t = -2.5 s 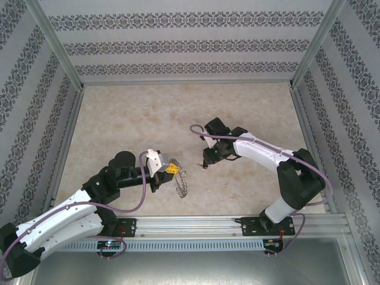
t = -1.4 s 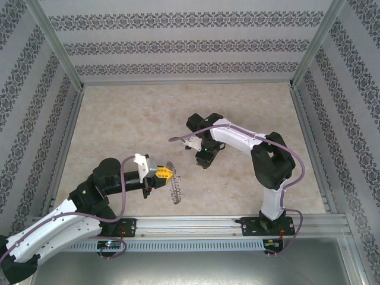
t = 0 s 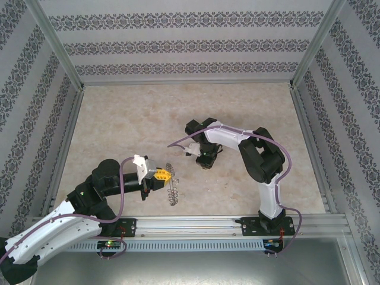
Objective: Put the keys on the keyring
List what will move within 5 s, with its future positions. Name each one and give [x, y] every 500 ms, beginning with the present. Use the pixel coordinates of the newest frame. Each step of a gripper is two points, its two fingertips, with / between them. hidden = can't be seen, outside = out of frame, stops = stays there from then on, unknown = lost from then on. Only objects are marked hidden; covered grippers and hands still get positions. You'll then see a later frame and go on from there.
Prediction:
robot's right gripper: [208, 166]/[209, 165] [208, 161]/[208, 161] [203, 160]/[203, 160] [202, 164]/[202, 164] [199, 167]/[201, 165] [197, 161]/[199, 158] [199, 165]/[201, 163] [200, 164]/[200, 164] [199, 167]/[199, 167] [196, 166]/[198, 164] [195, 157]/[198, 154]

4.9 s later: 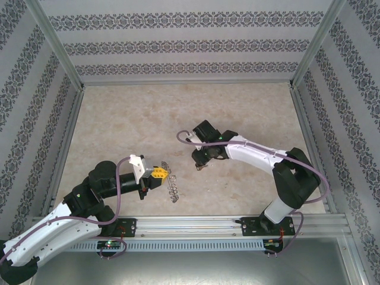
robot's right gripper: [196, 158]/[200, 155] [195, 163]/[198, 160] [196, 166]/[199, 164] [200, 167]/[200, 167] [198, 167]/[198, 167] [199, 167]/[203, 164] [193, 159]/[197, 156] [194, 163]/[198, 159] [195, 165]/[198, 162] stops

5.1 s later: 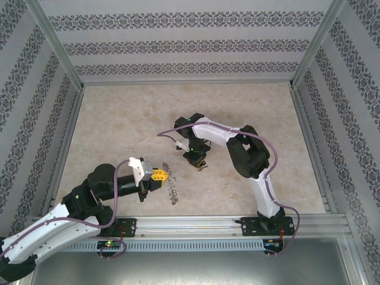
large metal keyring with small rings: [171, 183] [175, 184] [180, 185] stops
key with black tag: [201, 166] [194, 158] [187, 149] [184, 155] [182, 163] [184, 166] [186, 170] [185, 172] stops
robot's left gripper: [168, 176]/[169, 176] [170, 176]/[170, 177] [177, 176]/[177, 177] stops
robot's right gripper: [197, 166]/[198, 165] [199, 153]/[199, 153] [188, 140]/[188, 140] [181, 153]/[181, 153] [180, 161]/[180, 161] [185, 160]/[185, 160] [186, 167]/[186, 167] [185, 169]/[185, 169] stops

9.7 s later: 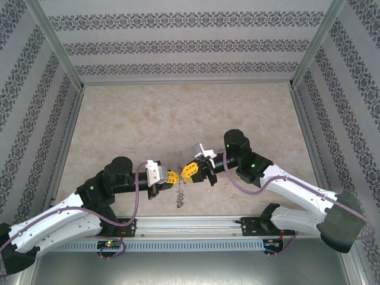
robot's left gripper: [179, 178]/[179, 179] [179, 179]/[179, 179] [180, 179]/[180, 180] [180, 179]/[180, 180] [180, 179]/[180, 179] [178, 176]/[178, 176] [179, 176]/[179, 177] [180, 176]/[180, 177] [180, 177]/[180, 177] [180, 176]/[180, 177] [182, 168]/[182, 169]

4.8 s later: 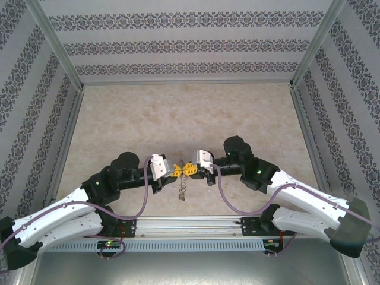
large metal keyring with small rings: [182, 180] [183, 181] [185, 182] [185, 181] [186, 173] [191, 179] stops
robot's left gripper: [181, 170]/[181, 172] [182, 170]/[182, 170] [183, 174]/[183, 175] [183, 171]/[184, 172] [185, 167]/[186, 168] [189, 171]/[189, 172] [189, 172]/[189, 172] [189, 173]/[189, 174] [188, 169]/[189, 172] [189, 168]/[189, 169] [188, 172]/[188, 172]
robot's right gripper: [183, 172]/[183, 172] [185, 171]/[185, 171] [185, 176]/[185, 173] [186, 172]/[186, 172] [187, 167]/[187, 167] [190, 172]/[190, 170] [190, 173]/[190, 170] [191, 175]/[191, 172] [190, 170]/[190, 170] [191, 168]/[191, 168] [190, 171]/[190, 171]

